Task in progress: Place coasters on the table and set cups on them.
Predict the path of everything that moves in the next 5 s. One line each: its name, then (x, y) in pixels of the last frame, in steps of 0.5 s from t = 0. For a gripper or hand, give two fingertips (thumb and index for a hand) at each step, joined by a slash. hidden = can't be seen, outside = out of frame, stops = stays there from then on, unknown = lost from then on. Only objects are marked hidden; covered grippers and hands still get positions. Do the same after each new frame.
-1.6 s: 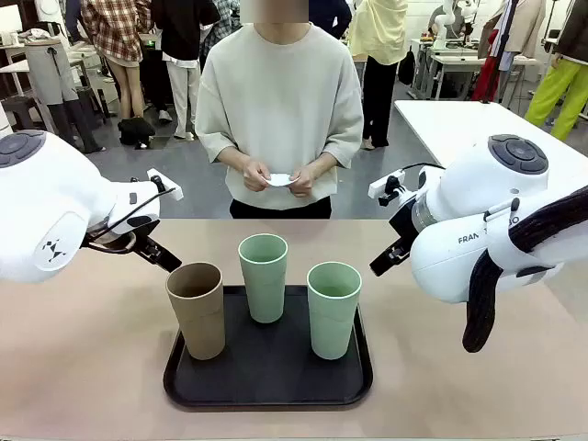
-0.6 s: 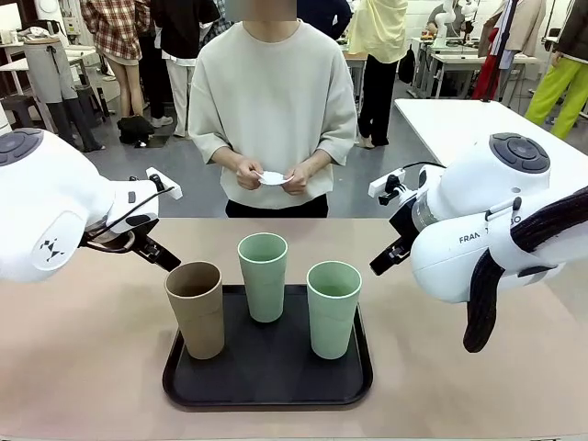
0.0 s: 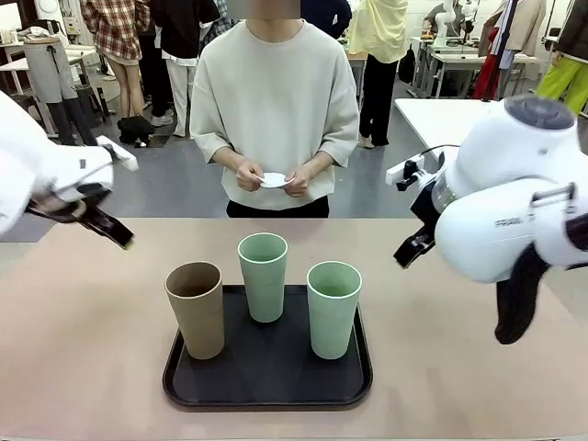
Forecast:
white scalloped coaster: (274, 179) (274, 179) (274, 178) (273, 178) (273, 178) (273, 179) (274, 192) (274, 221) (274, 251) stops
white scalloped coaster: (274, 180) (274, 179) (274, 179) (273, 179) (273, 179) (274, 180) (279, 182) (286, 181) (292, 180) (271, 182) (267, 182)
white scalloped coaster: (274, 181) (274, 180) (274, 180) (273, 180) (273, 180) (274, 181) (279, 183) (286, 182) (292, 181) (271, 183) (267, 182)
hand on the left: (263, 176)/(261, 183) (262, 176)/(261, 183) (262, 176)/(261, 183) (261, 176)/(261, 183) (261, 175)/(260, 183) (262, 177)/(261, 183) (264, 189)/(262, 194) (264, 215)/(257, 219) (263, 242)/(252, 244) (260, 190)/(256, 198) (259, 180)/(257, 188)
hand on the right: (286, 179)/(284, 186) (286, 178)/(283, 186) (285, 177)/(283, 185) (285, 176)/(283, 185) (284, 176)/(282, 185) (285, 177)/(283, 186) (290, 179)/(287, 187) (296, 178)/(293, 186) (302, 177)/(300, 186) (281, 179)/(280, 186) (275, 180)/(276, 186)
robot's left gripper: (124, 242)/(91, 222) (89, 280)/(63, 259) (91, 278)/(65, 259) (53, 212)/(49, 236) outside outside outside outside outside outside outside/(7, 249)
robot's right gripper: (437, 240)/(404, 263) (505, 265)/(466, 298) (493, 268)/(454, 293) (520, 265)/(500, 245) (572, 270)/(570, 228) outside stops

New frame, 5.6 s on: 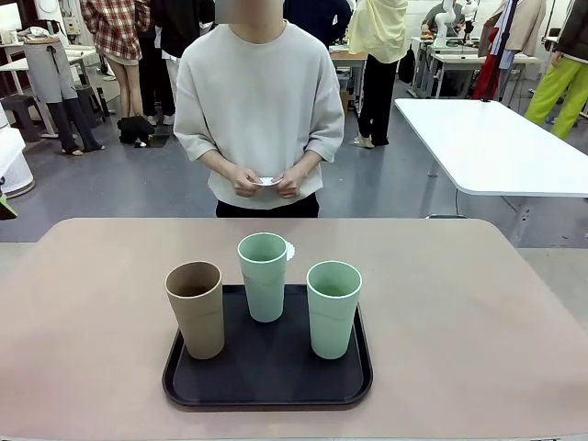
white scalloped coaster: (266, 181) (277, 181) (280, 180) stops
white scalloped coaster: (266, 182) (277, 182) (280, 181) stops
hand on the left: (259, 181)/(257, 187) (270, 181)/(268, 186) (275, 180)/(273, 186) stops
hand on the right: (274, 180)/(277, 186) (283, 181)/(286, 186) (287, 180)/(289, 186) stops
robot's left gripper: outside/(11, 219) (12, 261)/(39, 220) (58, 280)/(82, 241) (93, 322)/(119, 284) (102, 322)/(127, 285) (101, 322)/(127, 285) (118, 331)/(148, 294) (140, 335)/(168, 297) (151, 319)/(177, 282) (160, 318)/(182, 284) (165, 324)/(188, 289)

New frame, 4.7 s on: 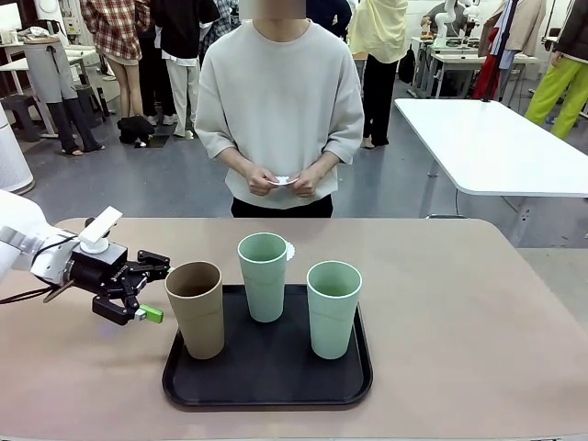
brown cup: (197, 310) (197, 310) (198, 310) (201, 312) (204, 312) (204, 314) (205, 319) (203, 317) (201, 316) (198, 284) (193, 231)
robot's left gripper: (162, 318)/(184, 284) (168, 328)/(192, 293) (176, 332)/(203, 298) (186, 337)/(215, 303) (187, 340)/(217, 307) (189, 345)/(221, 313) (194, 355)/(228, 323) (217, 349)/(224, 343) (200, 356)/(231, 329) (175, 293)/(206, 267) (191, 232)/(213, 212)

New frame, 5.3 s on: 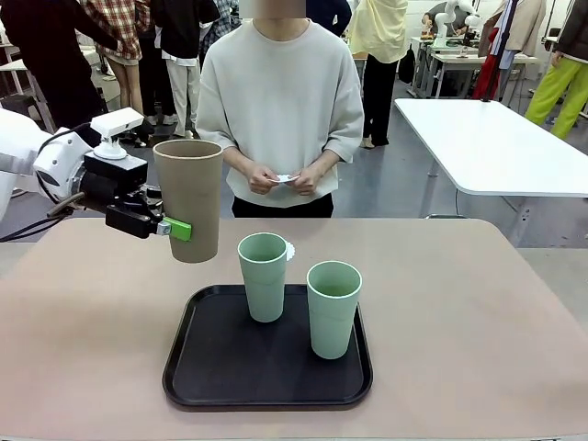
brown cup: (190, 199) (208, 174) (229, 158) (244, 171) (246, 174) (253, 178) (267, 188) (273, 205) (274, 213) (274, 216) (274, 220)
robot's left gripper: (191, 234)/(213, 214) (198, 212)/(220, 196) (231, 183)/(248, 171) (248, 201)/(262, 186) (248, 199)/(261, 185) (254, 202)/(267, 188) (269, 209)/(281, 195) (274, 227)/(286, 213) (274, 234)/(286, 221) (274, 236)/(286, 222) (271, 243)/(286, 228)

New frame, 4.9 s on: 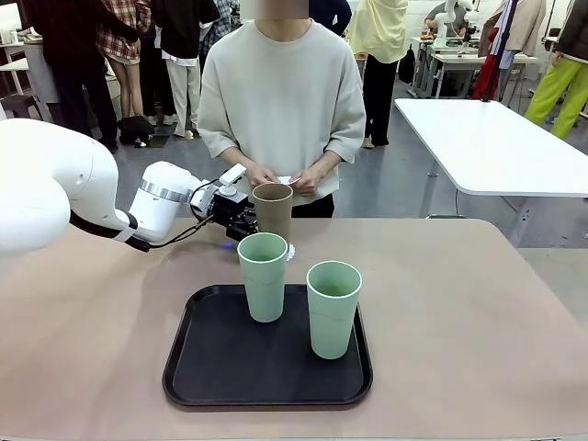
robot's left gripper: (272, 242)/(286, 227) (272, 244)/(286, 229) (273, 241)/(287, 225) (274, 240)/(287, 226) (273, 240)/(287, 225) (272, 244)/(287, 230) (269, 243)/(284, 229) (257, 238)/(272, 224) (233, 221)/(249, 207) (180, 208)/(195, 188) (115, 222)/(129, 194)

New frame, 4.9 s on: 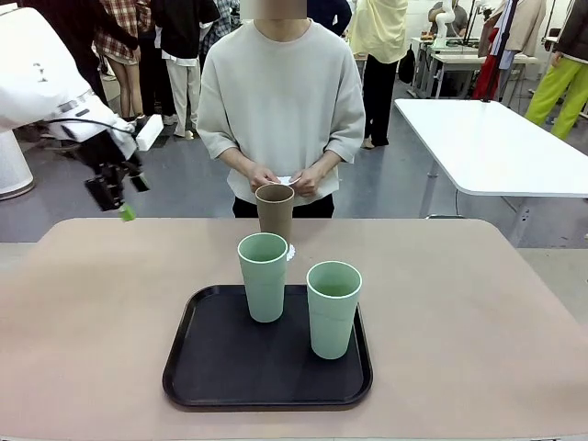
white scalloped coaster: (284, 180) (284, 180) (285, 181) (285, 182) (284, 181) (283, 182) (282, 182) (268, 181) (192, 203) (106, 244) (105, 255)
hand on the left: (278, 181)/(276, 186) (277, 181)/(275, 186) (276, 181)/(274, 187) (276, 182)/(274, 187) (275, 181)/(272, 187) (273, 182)/(271, 187) (272, 181)/(269, 186) (258, 178)/(258, 185) (184, 197)/(182, 200) (103, 238)/(90, 231) (103, 252)/(88, 242)
robot's left gripper: (128, 218)/(143, 191) (88, 232)/(103, 202) (91, 232)/(106, 202) (91, 232)/(106, 202) (87, 230)/(96, 214) (24, 182)/(18, 197) outside/(11, 206) outside outside outside outside

